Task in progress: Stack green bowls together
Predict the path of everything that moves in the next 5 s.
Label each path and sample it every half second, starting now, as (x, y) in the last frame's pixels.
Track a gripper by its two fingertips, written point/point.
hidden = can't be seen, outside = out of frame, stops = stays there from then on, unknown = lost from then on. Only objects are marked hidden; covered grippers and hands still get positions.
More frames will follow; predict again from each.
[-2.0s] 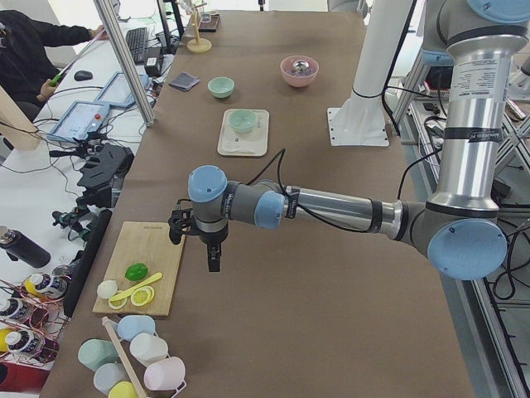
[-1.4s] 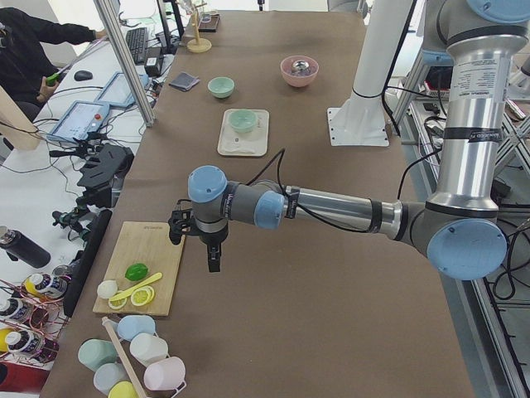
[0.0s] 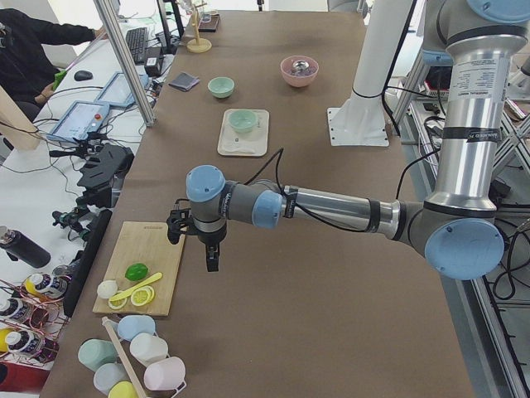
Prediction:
robot's left gripper: (214, 268)/(216, 240) (214, 267)/(215, 240) (213, 265)/(215, 238) (214, 261)/(218, 234) (210, 241)/(211, 217) (217, 209)/(219, 188) (218, 201)/(221, 182) (208, 201)/(212, 183) (203, 208)/(207, 191) (201, 210)/(204, 198) (202, 204)/(204, 199)
robot's right gripper: (262, 11)/(263, 4) (262, 11)/(263, 4) (262, 11)/(263, 4) (262, 11)/(263, 5) (260, 13)/(261, 7) (254, 17)/(256, 11) (250, 24)/(252, 17) (247, 28)/(249, 21) stops

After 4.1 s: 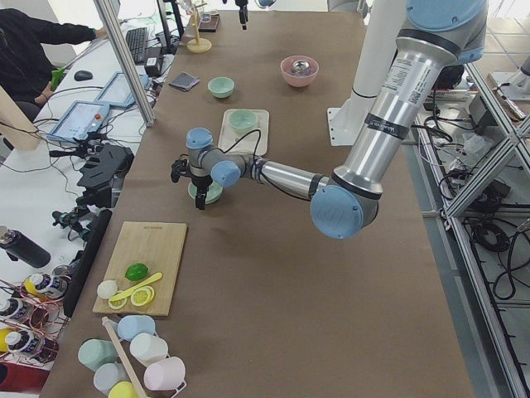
green bowl: (205, 190) (204, 188) (203, 187) (200, 176) (195, 156) (190, 135) (191, 134) (197, 129) (208, 121) (218, 115) (228, 111)
robot's left gripper: (202, 209)/(206, 191) (201, 211)/(204, 199) (203, 202)/(204, 199) (194, 187)/(194, 186) (188, 159)/(188, 158) (194, 149)/(193, 148) (195, 148)/(195, 147) (199, 145)/(199, 144) (215, 132)/(215, 132) (226, 129)/(226, 129) (233, 121)/(233, 120)
robot's right gripper: (246, 29)/(247, 22) (245, 30)/(247, 22) (245, 30)/(247, 22) (242, 32)/(244, 24) (234, 60)/(237, 52) (229, 78)/(231, 70) (225, 83)/(228, 75) (227, 85)/(228, 81) (228, 84)/(228, 83) (225, 82)/(226, 81) (223, 81)/(223, 80)

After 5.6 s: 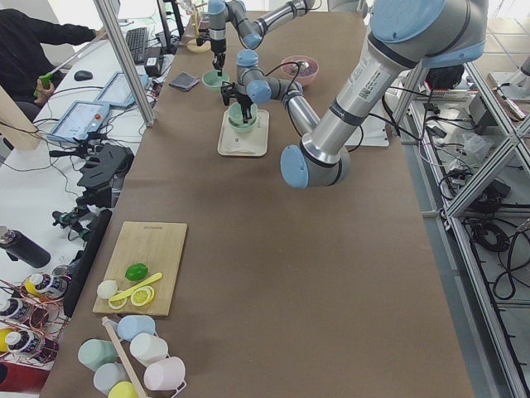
robot's left gripper: (245, 123)/(245, 123) (246, 124)/(246, 123) (245, 125)/(245, 125) (244, 126)/(244, 125) (243, 126)/(243, 126) (243, 128)/(243, 127) (243, 127)/(242, 125) (238, 126)/(235, 113) (224, 131)/(223, 115) (215, 145)/(216, 128) (214, 149)/(215, 131)
robot's right gripper: (221, 76)/(221, 75) (220, 74)/(220, 74) (220, 75)/(220, 74) (220, 75)/(221, 74) (221, 75)/(221, 74) (221, 75)/(221, 74) (221, 75)/(221, 74) (220, 73)/(221, 73) (221, 74)/(221, 74) (227, 89)/(227, 89) (235, 100)/(236, 100)

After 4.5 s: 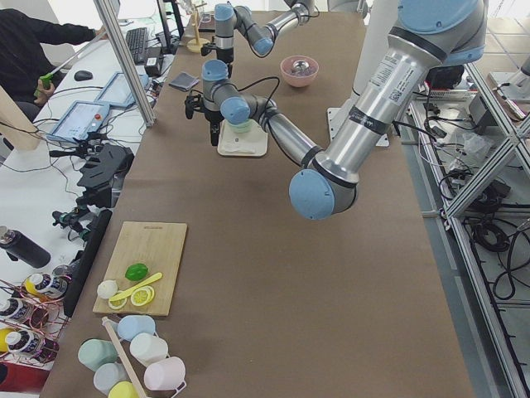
robot's left gripper: (215, 145)/(216, 128) (214, 149)/(215, 131) (215, 149)/(216, 132) (215, 150)/(216, 132) (215, 150)/(216, 132) (211, 153)/(211, 135) (204, 190)/(208, 170) (208, 244)/(215, 219) (215, 264)/(221, 235) (223, 279)/(227, 249) (222, 278)/(226, 249)
robot's right gripper: (226, 89)/(227, 89) (235, 100)/(235, 100) (240, 106)/(240, 105) (242, 108)/(242, 108) (239, 109)/(242, 103) (236, 94)/(241, 86) (249, 63)/(252, 53) (253, 32)/(251, 22) (257, 16)/(255, 9) (263, 10)/(262, 3) (264, 6)/outside

